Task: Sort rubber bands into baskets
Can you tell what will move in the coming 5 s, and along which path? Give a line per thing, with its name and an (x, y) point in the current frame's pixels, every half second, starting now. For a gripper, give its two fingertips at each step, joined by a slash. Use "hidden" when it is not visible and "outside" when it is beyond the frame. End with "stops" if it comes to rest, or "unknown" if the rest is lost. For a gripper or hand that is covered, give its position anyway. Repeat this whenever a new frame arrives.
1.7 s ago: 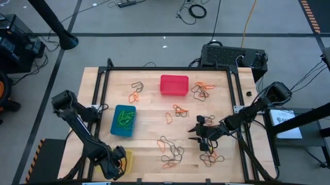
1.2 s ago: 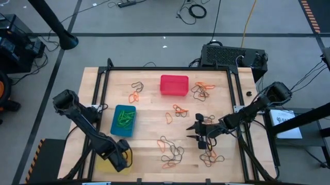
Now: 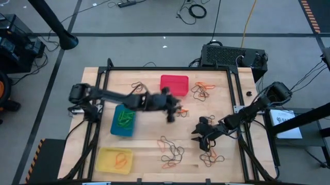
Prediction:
robot's left gripper: (182, 100)/(183, 106) (201, 88)/(202, 92) (203, 88)/(204, 92) (201, 91)/(202, 95) (205, 93)/(205, 93) (205, 92)/(206, 93) (202, 91)/(203, 95) (202, 92)/(202, 92) (205, 93)/(205, 93) (187, 96)/(187, 96) (152, 125)/(152, 125)
robot's right gripper: (192, 139)/(192, 134) (204, 143)/(204, 137) (211, 131)/(212, 125) (212, 131)/(212, 125) (211, 131)/(212, 125) (211, 131)/(212, 125) (211, 131)/(212, 125) (211, 131)/(212, 125) (211, 131)/(212, 126) (211, 131)/(212, 125) (209, 132)/(209, 126)

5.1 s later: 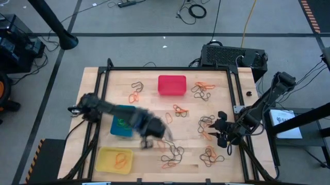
robot's left gripper: (147, 133)/(147, 133) (126, 159)/(126, 159) (121, 159)/(121, 161) (119, 155)/(122, 158) (161, 149)/(162, 153) (188, 151)/(187, 156) (198, 151)/(198, 156) (209, 154)/(208, 158) (210, 153)/(210, 158) (209, 154)/(209, 158) (208, 157)/(208, 159)
robot's right gripper: (208, 133)/(209, 128) (206, 137)/(206, 131) (207, 139)/(206, 133) (208, 143)/(207, 137) (208, 143)/(207, 137) (210, 146)/(209, 140) stops

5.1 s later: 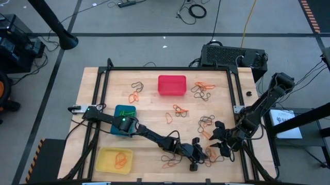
orange rubber band: (211, 155) hidden hidden hidden hidden hidden hidden hidden hidden (109, 166) (109, 166)
robot's left gripper: (208, 158)/(208, 159) (210, 158)/(210, 158) (201, 159)/(201, 159) (169, 148)/(169, 148) (139, 156)/(139, 156) (130, 165)/(130, 165) (117, 155)/(117, 155) (117, 154)/(117, 157) (125, 152)/(127, 157) (164, 147)/(164, 153) (165, 144)/(164, 150)
robot's right gripper: (210, 146)/(210, 140) (210, 146)/(210, 140) (211, 146)/(210, 140) (208, 142)/(207, 136) (206, 138)/(205, 132) stops

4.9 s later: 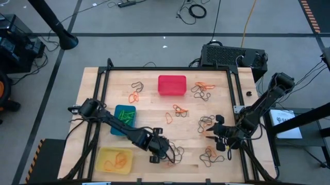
robot's left gripper: (164, 144)/(163, 150) (161, 144)/(160, 149) (161, 146)/(160, 149) (163, 149)/(163, 149) (140, 154)/(140, 154) (123, 161)/(123, 161) (122, 161)/(122, 162) (120, 157)/(122, 162) (155, 138)/(157, 144) (178, 117)/(179, 123) (181, 109)/(183, 114)
robot's right gripper: (206, 137)/(206, 131) (205, 135)/(205, 129) (203, 135)/(203, 130) (202, 136)/(203, 131) (202, 137)/(202, 131) (200, 138)/(201, 132) (200, 138)/(200, 132) (200, 141)/(200, 135) (204, 146)/(203, 140) (213, 126)/(214, 121) (210, 111)/(213, 107)

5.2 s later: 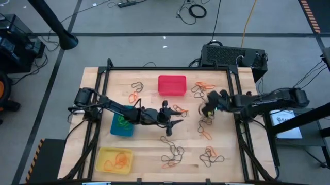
orange rubber band: (202, 85) (202, 85) (201, 85) (201, 85) (201, 85) (196, 106) (190, 124) (187, 127) (185, 127) (182, 128) hidden
robot's left gripper: (182, 114)/(183, 120) (182, 121)/(182, 128) (181, 126)/(181, 133) (181, 126)/(181, 133) (181, 128)/(181, 134) (181, 119)/(182, 125) (185, 123)/(186, 128) (184, 123)/(186, 128) (185, 125)/(185, 125) (176, 132)/(176, 132) (143, 160)/(143, 160)
robot's right gripper: (205, 102)/(209, 99) (205, 85)/(209, 84) (204, 84)/(208, 83) (204, 85)/(206, 84) (200, 82)/(200, 82) (193, 107)/(193, 107) (188, 122)/(188, 122) (186, 122)/(186, 122) (186, 123)/(187, 122) (188, 135)/(188, 130) (187, 146)/(186, 141)

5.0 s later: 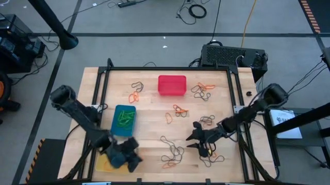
orange rubber band: (178, 109) (178, 109) (178, 109) (178, 109) (178, 109) (178, 109) (178, 109) (174, 114) (170, 118) (149, 138) (124, 162)
robot's left gripper: (143, 160)/(143, 160) (120, 162)/(120, 162) (117, 160)/(120, 161) (148, 147)/(150, 150) (177, 113)/(178, 116) (184, 111)/(184, 114) (183, 110)/(183, 112) (184, 110)/(185, 111) (177, 116)/(177, 116) (146, 154)/(147, 155) (123, 162)/(123, 162)
robot's right gripper: (187, 146)/(186, 141) (188, 151)/(186, 146) (187, 153)/(185, 148) (188, 155)/(186, 149) (194, 157)/(192, 152) (198, 157)/(197, 151) (199, 157)/(197, 152) (199, 158)/(197, 152) (198, 158)/(197, 152) (194, 156)/(192, 150) (189, 151)/(187, 145)

